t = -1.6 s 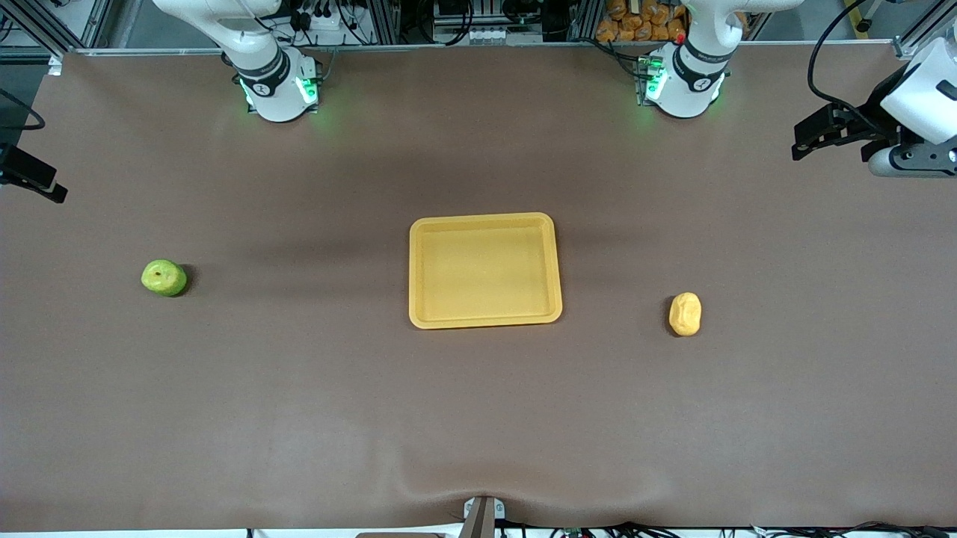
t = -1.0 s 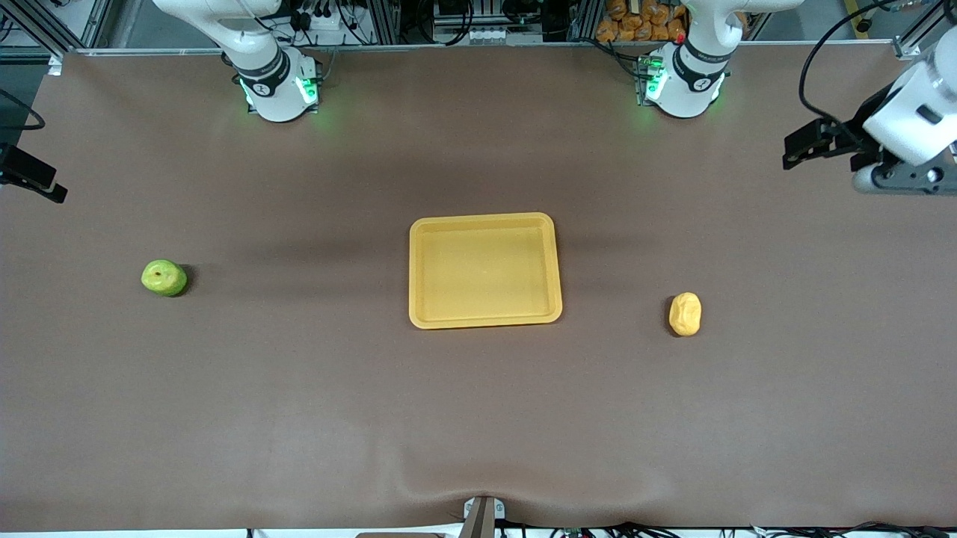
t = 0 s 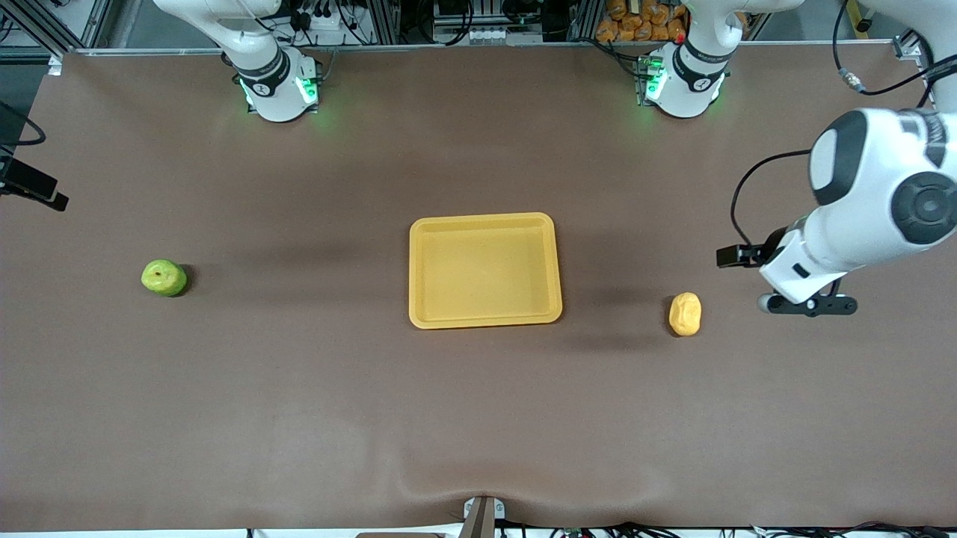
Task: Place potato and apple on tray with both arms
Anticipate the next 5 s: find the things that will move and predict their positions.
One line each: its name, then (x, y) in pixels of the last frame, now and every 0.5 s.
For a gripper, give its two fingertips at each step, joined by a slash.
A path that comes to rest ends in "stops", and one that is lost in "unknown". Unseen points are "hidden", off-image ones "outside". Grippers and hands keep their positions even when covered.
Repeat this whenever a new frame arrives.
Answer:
yellow potato: (685, 314) (685, 314) (685, 314) (685, 314) (687, 317) (700, 317) (693, 304) (680, 286) (670, 273) hidden hidden
robot's left gripper: (726, 265)/(776, 265) (701, 295)/(746, 296) (680, 309)/(720, 310) (670, 314)/(709, 315) (676, 317)/(699, 318) (686, 320)/(710, 321) (701, 301)/(726, 302) (691, 287)/(717, 287) (647, 268)/(673, 268) (579, 244)/(604, 242) (527, 257)/(551, 254)
robot's right gripper: (2, 200)/(64, 205) outside/(56, 214) (17, 219)/(75, 226) (48, 243)/(101, 250) (72, 266)/(119, 274) (88, 282)/(130, 289) (116, 278)/(154, 285) (133, 277)/(169, 284) (138, 278)/(173, 283) (144, 276)/(175, 280) (132, 278)/(166, 279)

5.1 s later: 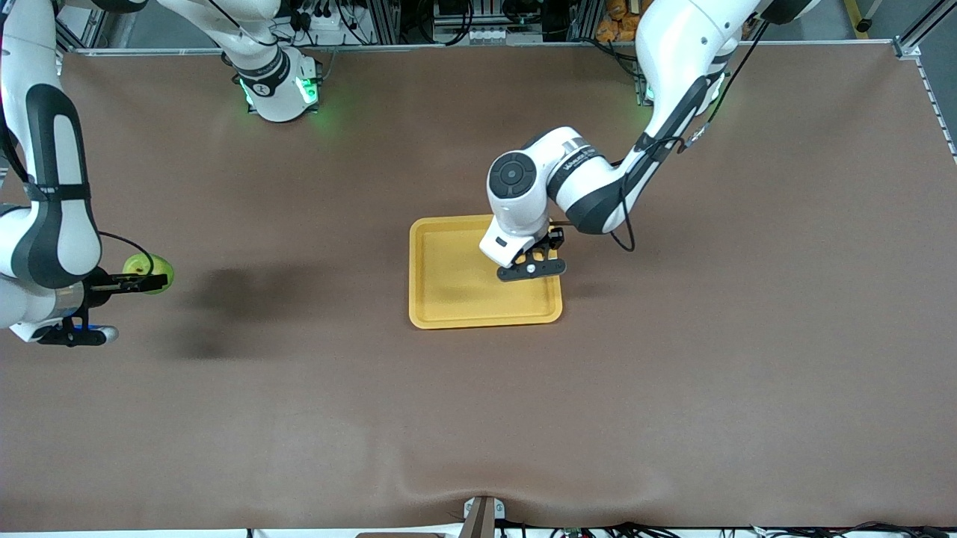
green apple: (148, 273) (167, 275) (186, 276) (206, 275) (243, 275) (295, 274) (363, 275) (407, 273) (431, 268) stops
robot's left gripper: (521, 257)/(544, 254) (523, 265)/(544, 259) (527, 271)/(548, 264) (515, 270)/(551, 258) (528, 278)/(568, 261) (599, 303)/(642, 281) (665, 309)/(713, 290) (711, 275)/(764, 264) (751, 248)/(808, 241) (793, 206)/(854, 206) (816, 169)/(880, 170)
robot's right gripper: (128, 279)/(163, 279) (138, 281)/(175, 279) (166, 282)/(202, 280) (187, 281)/(225, 280) (219, 280)/(256, 280) (272, 281)/(309, 282) (349, 278)/(385, 281) (400, 275)/(434, 279) (416, 269)/(450, 274) (417, 272)/(449, 278) (411, 274)/(446, 281)

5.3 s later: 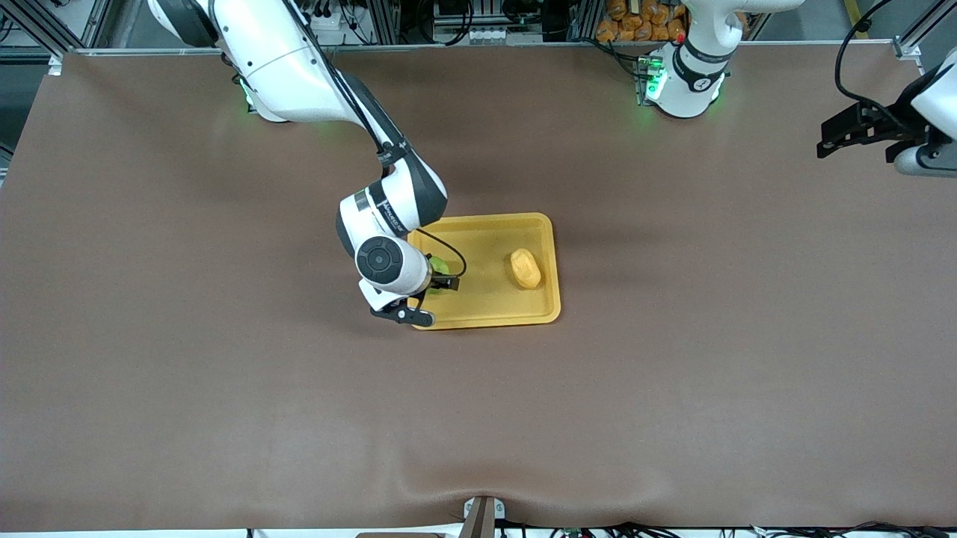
robot's left gripper: (822, 159)/(887, 162) (847, 153)/(914, 154) (839, 173)/(906, 175) (813, 174)/(881, 180) (820, 176)/(888, 181) (810, 185)/(876, 191) (814, 191)/(880, 196) stops
robot's right gripper: (409, 276)/(447, 284) (410, 281)/(450, 288) (370, 302)/(412, 312) (304, 310)/(350, 325) (210, 294)/(259, 311) (135, 275)/(185, 293) (61, 247)/(119, 261) (11, 203)/(71, 216) (13, 181)/(72, 193) (29, 163)/(84, 173) (8, 175)/(67, 182)

